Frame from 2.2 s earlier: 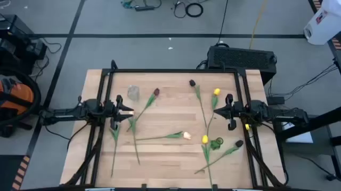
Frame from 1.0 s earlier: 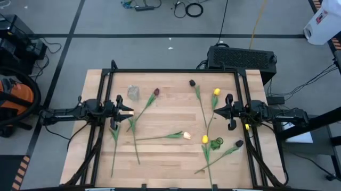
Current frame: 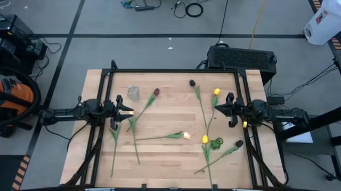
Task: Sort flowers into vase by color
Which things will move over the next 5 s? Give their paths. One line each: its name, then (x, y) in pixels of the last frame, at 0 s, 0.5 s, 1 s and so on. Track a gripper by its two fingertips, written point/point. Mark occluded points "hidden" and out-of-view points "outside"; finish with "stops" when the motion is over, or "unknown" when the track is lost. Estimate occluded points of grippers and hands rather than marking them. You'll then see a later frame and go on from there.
yellow tulip: (214, 108) (214, 108) (214, 108) (214, 108) (214, 108) (214, 108) (214, 108) (214, 108) (214, 108) (215, 104) (216, 98)
robot's right gripper: (215, 107)/(215, 107) (222, 84)/(222, 84) (223, 72)/(223, 72) (227, 67)/(228, 67) (217, 84)/(224, 82) (212, 94)/(223, 94) (210, 105)/(219, 106) (211, 106)/(217, 107) (213, 106)/(214, 106) (213, 94)/(213, 94) (209, 80)/(209, 80)

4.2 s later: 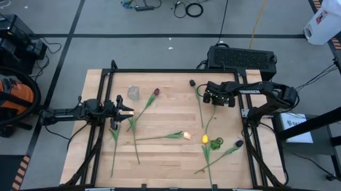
yellow tulip: (214, 108) (215, 102) (216, 96) (217, 94) (228, 109) (233, 121) (231, 123) (229, 125) (227, 127) (226, 131) (225, 134)
robot's right gripper: (214, 104)/(215, 104) (212, 84)/(212, 84) (209, 80)/(209, 80) (215, 95)/(215, 95) (224, 113)/(224, 113) (230, 123)/(230, 123) (229, 124)/(229, 124) (227, 126)/(227, 126) (223, 129)/(223, 129) (221, 132)/(221, 132) (220, 135)/(221, 130)

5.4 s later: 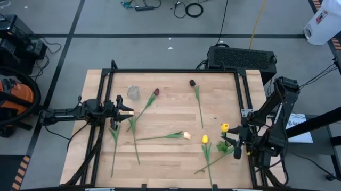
robot's left gripper: (134, 111)/(133, 116) (134, 111)/(133, 116) (134, 111)/(133, 116) (134, 111)/(133, 116) (134, 111)/(133, 116) (134, 111)/(133, 116) (133, 109)/(132, 114) (129, 100)/(130, 104) (136, 103)/(138, 106) (149, 109)/(152, 112) (159, 115)/(163, 118)
robot's right gripper: (222, 136)/(223, 131) (230, 138)/(231, 132) (243, 148)/(245, 144) (238, 150)/(238, 150) (221, 139)/(221, 139) (217, 102)/(217, 102) (200, 107)/(200, 107) (199, 97)/(199, 97) (201, 95)/(201, 95) (209, 96)/(209, 96) (209, 97)/(209, 97)

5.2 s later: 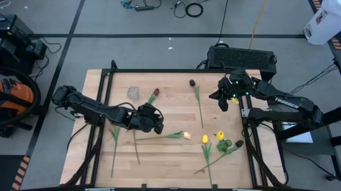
dark red tulip: (115, 142) (115, 142) (115, 142) (115, 142) (115, 142) (115, 142) (116, 141) (120, 139) (124, 134) (129, 107) (120, 82)
robot's left gripper: (161, 115)/(164, 118) (160, 115)/(164, 119) (159, 115)/(166, 121) (128, 121)/(138, 124) (115, 133)/(124, 135) (112, 138)/(120, 139) (114, 139)/(120, 139) (119, 139)/(119, 139) (124, 136)/(125, 136) (131, 110)/(131, 110) (122, 82)/(123, 82)

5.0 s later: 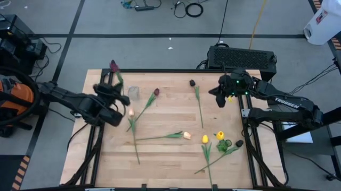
dark red tulip: (120, 82) (114, 71) (123, 63) (130, 57) (128, 63) (128, 71) (129, 76) (129, 77) (134, 73) (137, 75) (137, 76)
robot's left gripper: (122, 82)/(123, 82) (117, 71)/(118, 71) (132, 62)/(132, 62) (133, 62)/(133, 62) (129, 67)/(129, 68) (131, 74)/(131, 74) (131, 78)/(131, 79) (130, 79)/(131, 80) (129, 78)/(133, 82) (128, 75)/(132, 79) (133, 81)/(137, 85)

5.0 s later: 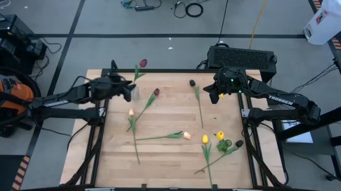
black tulip: (198, 99) (198, 99) (198, 99) (198, 99) (198, 99) (198, 99) (198, 99) (198, 99) (197, 99) (196, 96) (193, 87)
robot's left gripper: (133, 81)/(137, 85) (144, 94)/(148, 97) (157, 100)/(161, 103) (161, 100)/(165, 103) (155, 97)/(159, 101) (152, 98)/(156, 101) (152, 98)/(156, 102) (152, 100)/(156, 103) (152, 100)/(156, 103) (153, 100)/(157, 104) (157, 97)/(161, 101)
robot's right gripper: (203, 89)/(203, 89) (203, 90)/(203, 90) (204, 91)/(204, 91) (205, 92)/(205, 92) (200, 94)/(200, 94) (201, 88)/(201, 88) (202, 93)/(204, 93) (197, 98)/(203, 96) (196, 106)/(200, 104) (198, 106)/(198, 106) (196, 92)/(196, 92)

